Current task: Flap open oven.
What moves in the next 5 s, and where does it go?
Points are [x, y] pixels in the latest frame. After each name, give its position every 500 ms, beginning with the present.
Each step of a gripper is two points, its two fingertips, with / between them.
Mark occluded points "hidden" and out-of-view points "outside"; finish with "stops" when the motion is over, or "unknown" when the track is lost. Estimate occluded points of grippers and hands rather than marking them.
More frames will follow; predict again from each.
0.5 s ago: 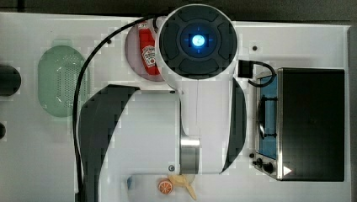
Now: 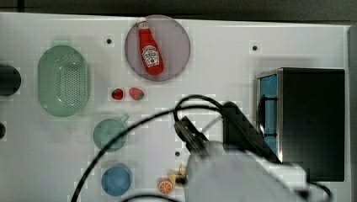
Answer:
blue toaster oven door: [268, 115] [268, 115] [268, 115] [268, 115] [268, 115] [268, 115] [268, 115] [268, 115] [268, 115] [268, 115] [254, 115]
gripper: [217, 168]/[190, 132] [211, 153]/[198, 135] [204, 150]/[195, 141] [236, 141]/[225, 136] [269, 139]/[258, 134] [278, 127]/[269, 124] [279, 125]/[270, 123] [278, 122]/[269, 120] [279, 122]/[269, 122] [268, 120]/[258, 120] [250, 115]/[241, 115]

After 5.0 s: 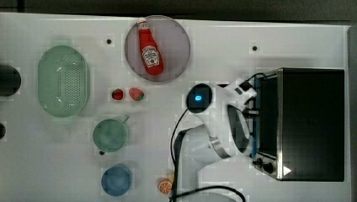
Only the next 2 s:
blue toaster oven door: [255, 116] [247, 115] [240, 115] [237, 115] [237, 115]
gripper: [252, 115]/[243, 115] [230, 113]/[223, 114] [216, 118]/[210, 119] [216, 114]/[210, 114] [192, 101]/[185, 96]

